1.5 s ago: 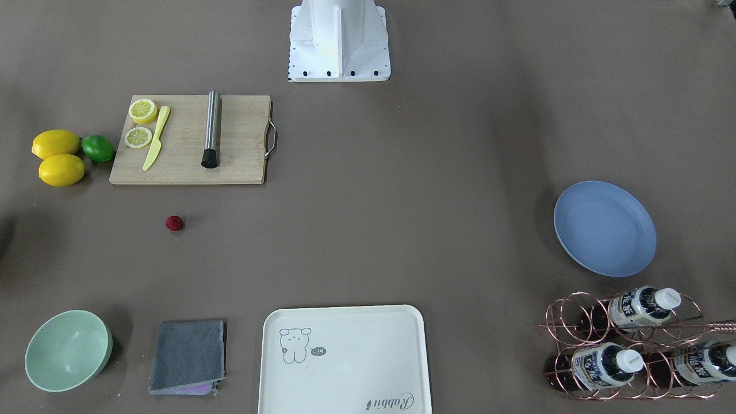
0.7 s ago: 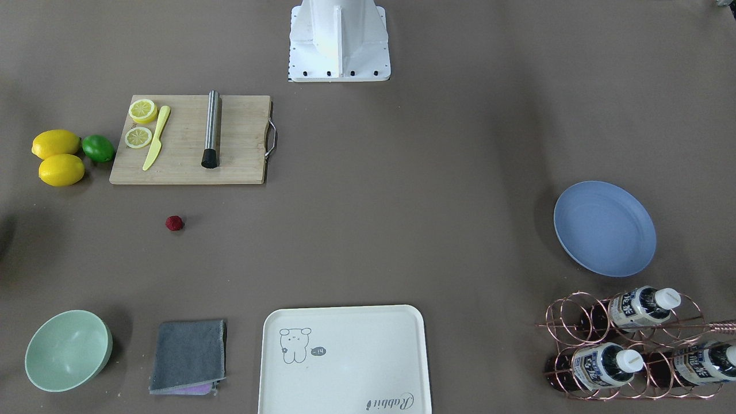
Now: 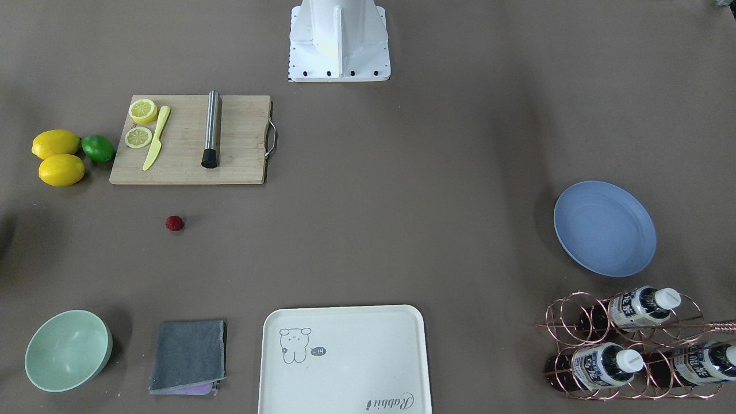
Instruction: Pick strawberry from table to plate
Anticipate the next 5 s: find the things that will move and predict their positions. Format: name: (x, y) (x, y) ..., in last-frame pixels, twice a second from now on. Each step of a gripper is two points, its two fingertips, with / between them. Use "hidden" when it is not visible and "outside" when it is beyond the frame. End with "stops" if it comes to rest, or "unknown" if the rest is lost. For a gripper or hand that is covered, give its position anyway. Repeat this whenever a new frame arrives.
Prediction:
blue plate: (605, 229) (605, 229) (605, 229) (605, 229) (605, 229) (605, 229) (605, 229) (604, 228) (602, 227) (576, 225) (524, 221)
left gripper: outside outside outside outside (15, 201)/(0, 224) (37, 199)/(0, 222) (59, 198)/(0, 221) (62, 199)/(0, 222) stops
right gripper: outside outside outside outside (707, 203)/(733, 216) (681, 217)/(713, 226) (654, 230)/(693, 237) (647, 229)/(673, 234) (640, 228)/(653, 231) (614, 225)/(620, 227) (569, 220)/(574, 222)

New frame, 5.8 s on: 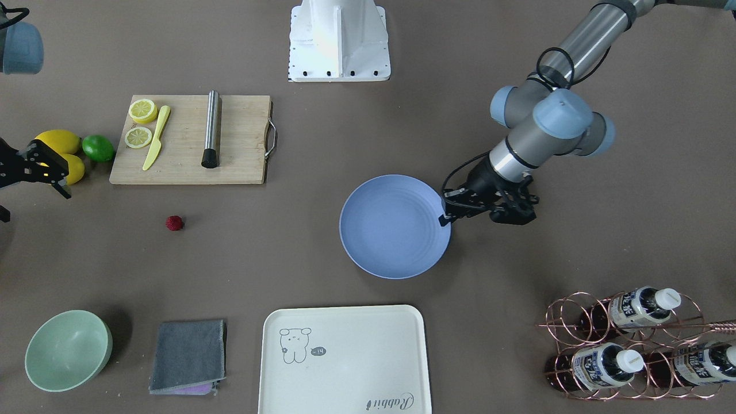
blue plate: (394, 227) (347, 211) stops
red strawberry: (175, 223) (175, 223) (175, 223) (175, 223) (175, 223) (175, 223) (175, 223) (184, 223) (207, 222) (250, 218) (290, 213)
left gripper: (69, 197)/(8, 220) (69, 198)/(8, 220) (97, 199)/(40, 217) (128, 201)/(75, 214) (154, 208)/(107, 219) (179, 216)/(138, 223) (192, 219)/(155, 225) (200, 221)/(172, 225) (218, 221)/(199, 224) (260, 218)/(242, 221) (301, 213)/(282, 215)
right gripper: (442, 222)/(447, 223) (393, 208)/(399, 209) (426, 201)/(449, 205) (466, 194)/(509, 201) outside outside outside outside outside outside outside

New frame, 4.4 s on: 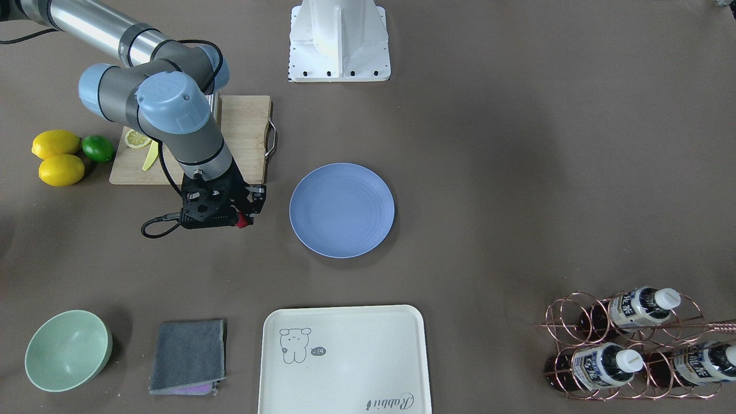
red strawberry: (240, 220) (281, 215) (321, 209) (340, 207) stops
left gripper: (251, 219)/(232, 222) (291, 214)/(272, 216) (332, 210)/(313, 211) (353, 209)/(329, 209) (357, 210)/(325, 210) (357, 212)/(318, 213) (300, 230)/(261, 236) (267, 240)/(228, 248) outside outside outside

